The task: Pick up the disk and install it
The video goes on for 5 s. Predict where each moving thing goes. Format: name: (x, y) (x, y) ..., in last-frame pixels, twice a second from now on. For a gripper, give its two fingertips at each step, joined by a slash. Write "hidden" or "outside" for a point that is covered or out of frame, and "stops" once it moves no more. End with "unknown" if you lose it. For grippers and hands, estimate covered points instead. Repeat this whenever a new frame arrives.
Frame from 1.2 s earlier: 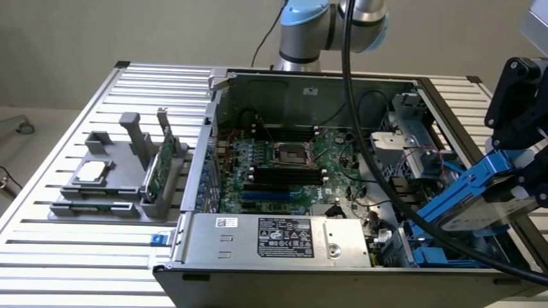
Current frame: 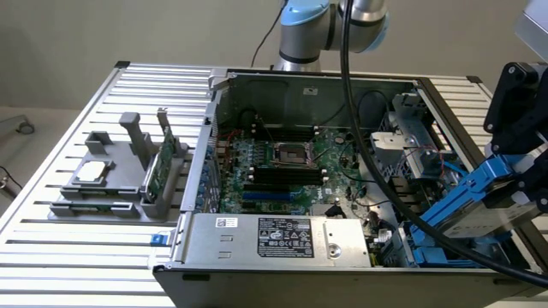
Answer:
gripper: (474, 189)/(486, 210) (474, 189)/(485, 210) (473, 189)/(484, 209) (473, 189)/(484, 209) (473, 188)/(484, 209) (472, 187)/(483, 207) (472, 188)/(483, 208) (470, 189)/(481, 209) (469, 190)/(480, 210) (467, 191)/(477, 211) (465, 192)/(475, 212)

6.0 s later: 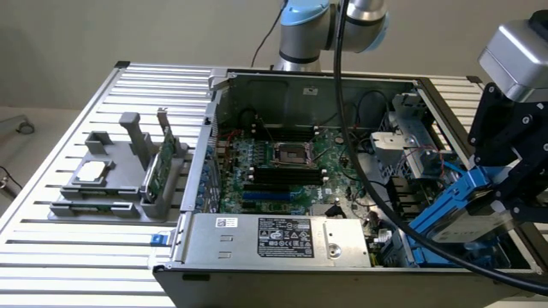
hard disk in blue caddy: (461, 211) (459, 213) (453, 225) (442, 244) stops
gripper: (461, 196)/(471, 216) (460, 198)/(469, 217) (458, 195)/(470, 221) (457, 195)/(470, 222) (457, 195)/(470, 222) (458, 195)/(471, 222) (461, 203)/(467, 217) (465, 211)/(465, 211) (469, 214)/(469, 214) (468, 215)/(471, 221) (465, 213)/(473, 231)

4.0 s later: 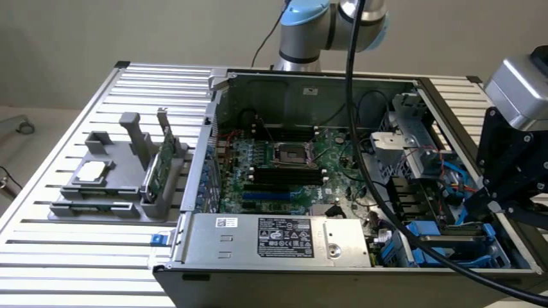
gripper: (469, 214)/(469, 214) (468, 215)/(471, 221) (465, 213)/(473, 231) (464, 218)/(471, 234) (465, 229)/(465, 230) (461, 233)/(461, 233) (457, 235)/(457, 236) (452, 237)/(452, 237) (446, 234)/(446, 235) stops

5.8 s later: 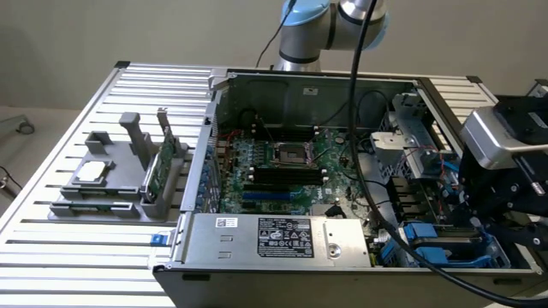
gripper: (454, 224)/(455, 225) (456, 211)/(463, 228) (456, 201)/(471, 231) (457, 198)/(473, 233) (460, 198)/(472, 233) (463, 198)/(472, 233) (466, 199)/(472, 233) (468, 200)/(471, 233) (471, 200)/(471, 233) (475, 202)/(471, 233) (478, 203)/(470, 233)

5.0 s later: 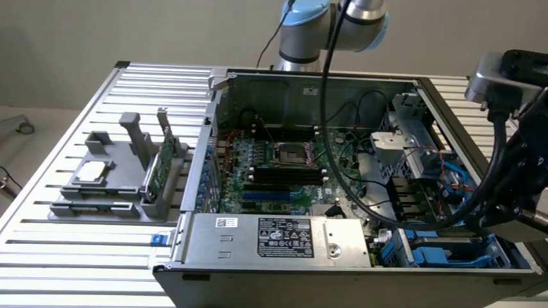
gripper: (478, 203)/(470, 233) (481, 204)/(470, 233) (484, 206)/(470, 233) (487, 208)/(470, 232) (490, 210)/(469, 232) (493, 213)/(469, 232) (496, 215)/(469, 232) (498, 218)/(468, 231) (501, 220)/(468, 231) (503, 223)/(468, 231) (505, 226)/(468, 231)

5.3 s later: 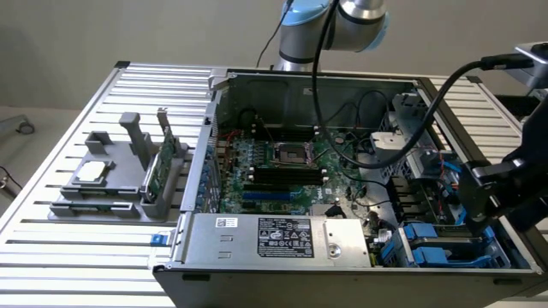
gripper: (506, 228)/(468, 231) (508, 231)/(467, 230) (510, 234)/(467, 230) (511, 237)/(467, 230) (512, 240)/(467, 229) (512, 243)/(467, 229) (511, 246)/(466, 229) (508, 250)/(464, 231) (504, 251)/(461, 230) (500, 250)/(459, 228) (496, 250)/(457, 226)

